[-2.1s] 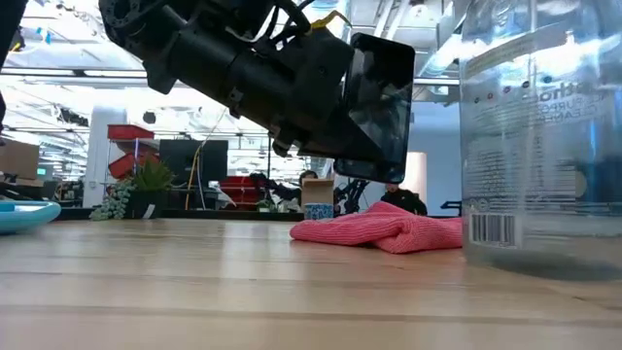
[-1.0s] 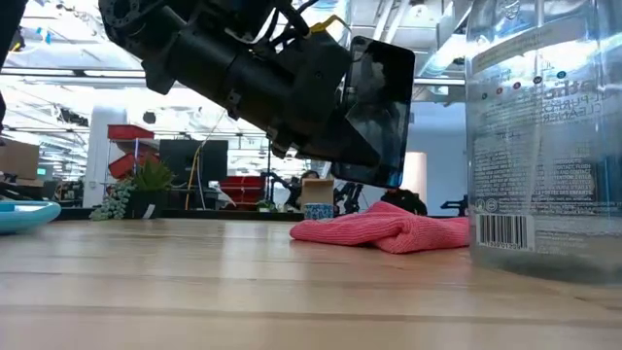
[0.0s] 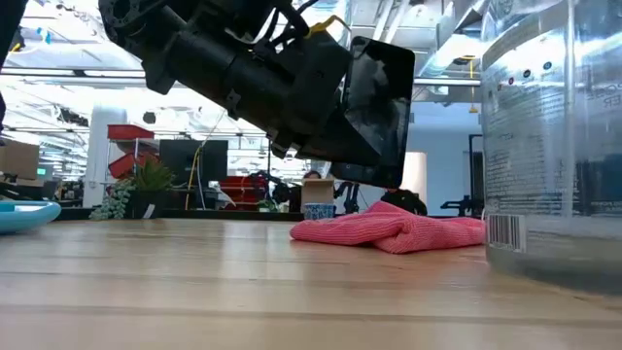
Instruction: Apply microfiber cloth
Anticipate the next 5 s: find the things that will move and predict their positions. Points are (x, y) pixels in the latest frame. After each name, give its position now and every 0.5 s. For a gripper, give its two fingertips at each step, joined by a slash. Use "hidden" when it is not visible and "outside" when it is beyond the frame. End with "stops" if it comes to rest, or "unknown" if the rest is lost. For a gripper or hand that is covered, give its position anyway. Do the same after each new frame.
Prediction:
black smartphone: (372, 113) (379, 96) (379, 94) (379, 95) (379, 96) (379, 96) (384, 78) (408, 36) (434, 9) (433, 18) (432, 27)
clear spray bottle: (577, 126) (571, 126) (554, 124) (549, 123) (553, 123) (558, 123) (558, 124) (561, 124) (557, 124) (547, 124) (537, 124)
left gripper: (378, 161)/(370, 159) (387, 144)/(379, 145) (388, 144)/(380, 144) (388, 145)/(380, 145) (387, 145)/(379, 145) (387, 146)/(379, 146) (395, 130)/(386, 131) (427, 85)/(417, 89) (458, 52)/(446, 59) (450, 67)/(439, 72) (443, 81)/(433, 85)

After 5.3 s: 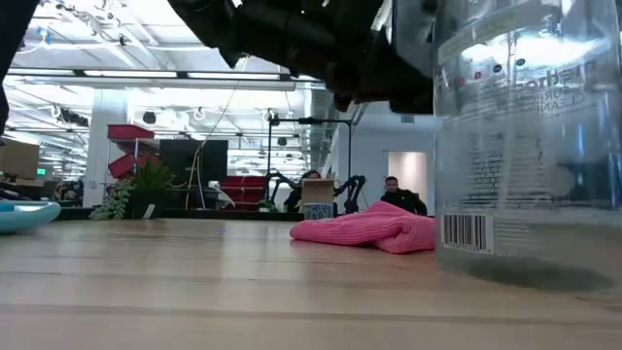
black smartphone: (431, 33) (389, 70) (374, 83) (375, 79) (376, 79) (376, 80) (391, 108) (390, 132) (380, 151) (346, 156) (312, 152)
pink microfiber cloth: (391, 230) (391, 230) (391, 230) (391, 230) (391, 230) (391, 230) (391, 230) (391, 231) (385, 231) (347, 224) (301, 222)
clear spray bottle: (531, 124) (531, 124) (531, 124) (536, 122) (561, 111) (586, 99) hidden hidden hidden hidden hidden
left gripper: (438, 89)/(429, 92) (388, 117)/(381, 119) (376, 130)/(368, 130) (378, 127)/(370, 128) (379, 128)/(371, 129) (380, 130)/(372, 130) (403, 169)/(394, 167) (397, 193)/(388, 190) (378, 208)/(369, 204) (331, 210)/(325, 206) (276, 207)/(272, 202)

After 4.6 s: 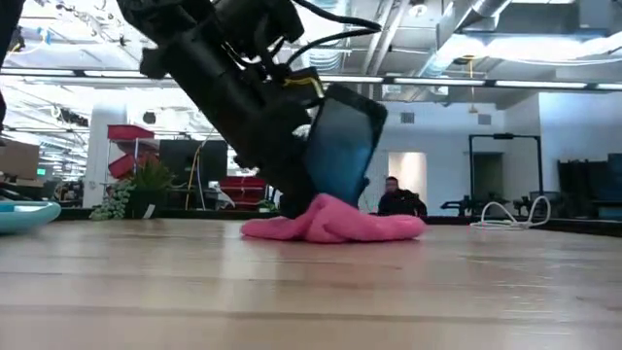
black smartphone: (337, 154) (305, 152) (306, 148) (299, 152) (291, 153) (274, 159) (263, 164) (267, 162) (261, 176) (221, 174) (200, 165)
pink microfiber cloth: (332, 224) (294, 222) (294, 224) (281, 224) (275, 225) (275, 225) (277, 225) stops
left gripper: (317, 209)/(311, 205) (266, 206)/(262, 201) (262, 202)/(259, 198) (250, 200)/(252, 196) (239, 197)/(244, 192) (217, 205)/(224, 195) (201, 209)/(210, 198) (206, 197)/(214, 191) (218, 193)/(209, 196) (198, 186)/(189, 196) (180, 178)/(172, 187)
right gripper: outside (415, 112)/(421, 114) (324, 93)/(331, 97) (335, 104)/(343, 108) (341, 114)/(348, 118) (354, 125)/(361, 129) (373, 141)/(381, 146) (388, 164)/(399, 169) (367, 179)/(377, 185) (270, 190)/(286, 194) (266, 211)/(278, 212)

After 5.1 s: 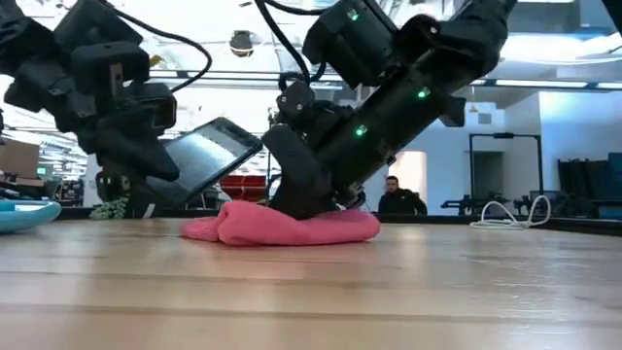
black smartphone: (196, 163) (214, 130) (243, 90) (255, 65) (255, 69) (255, 71) (257, 61) (273, 57) (286, 52) (289, 40) (290, 32)
pink microfiber cloth: (280, 226) (320, 66) (305, 56) (313, 41) (316, 44) (322, 45) (319, 43) (322, 26) (348, 10) (381, 4) hidden
left gripper: (177, 176)/(169, 185) (202, 137)/(194, 147) (248, 94)/(245, 105) (262, 63)/(260, 76) (263, 67)/(261, 79) (266, 71)/(262, 83) (271, 63)/(267, 74) (287, 62)/(280, 74) (299, 61)/(291, 73) (301, 54)/(294, 66) (301, 46)/(293, 59)
right gripper: (269, 216)/(281, 216) (290, 47)/(302, 48) (274, 47)/(283, 45) (291, 24)/(299, 23) (295, 28)/(302, 27) (305, 31)/(313, 29) (294, 23)/(302, 21) (303, 10)/(312, 9) (312, 2)/(321, 1) outside outside

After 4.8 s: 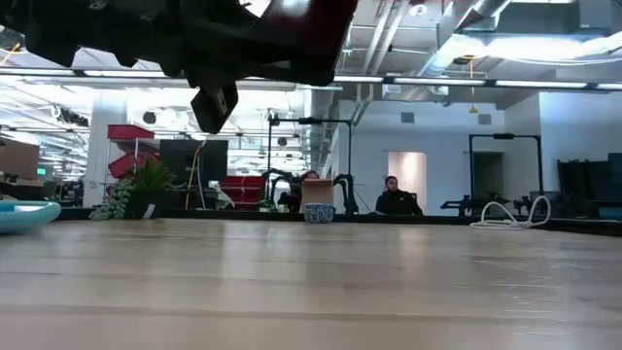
black smartphone: (291, 31) (290, 32) (287, 32) (285, 32) (284, 37) (282, 49) (274, 63) (268, 39) (262, 15) (243, 16) (240, 14)
pink microfiber cloth: hidden (333, 32) (344, 28) (340, 11) (334, 4) (339, 20) (349, 80) (357, 161) (364, 241) stops
left gripper: (301, 47)/(294, 59) (301, 45)/(293, 58) (298, 45)/(291, 57) (295, 45)/(288, 58) (294, 51)/(288, 63) (292, 61)/(286, 73) (283, 72)/(277, 84) (277, 46)/(271, 58) (272, 19)/(265, 31) (262, 23)/(256, 34) (258, 16)/(253, 34)
right gripper: outside (314, 1)/(324, 0) outside outside outside outside (327, 53)/(338, 54) (331, 117)/(342, 119) (335, 180)/(346, 185) (322, 25)/(331, 27) outside

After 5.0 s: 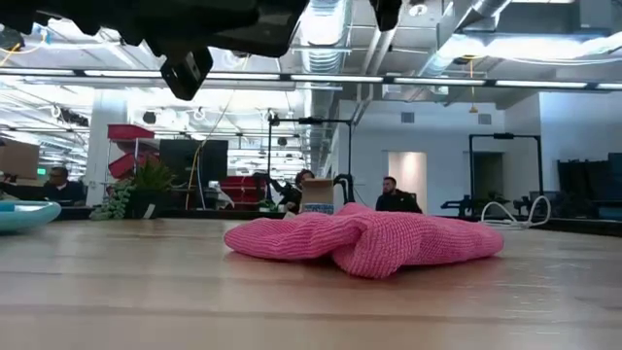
black smartphone: (240, 14) (296, 8) (344, 110) (362, 152) (362, 153) (361, 152) (359, 148) (359, 147) (357, 146) (359, 145) (281, 132)
pink microfiber cloth: (364, 241) (364, 241) (367, 242) (380, 241) (395, 227) (400, 225) (398, 228) (398, 223) (357, 228) (280, 223) (255, 227)
left gripper: (258, 16)/(253, 34) (227, 76)/(238, 103) (223, 188)/(233, 190) (262, 243)/(272, 232) (331, 204)/(339, 192) (376, 192)/(382, 181) (367, 213)/(375, 202) (385, 189)/(391, 180) (303, 218)/(312, 205) (217, 195)/(226, 182) (137, 217)/(147, 209)
right gripper: outside outside (356, 101)/(365, 96) (354, 101)/(364, 96) (350, 101)/(360, 96) (335, 99)/(345, 94) (339, 95)/(348, 90) (340, 96)/(349, 91) (337, 95)/(346, 90) (339, 95)/(348, 89) (281, 80)/(291, 77)

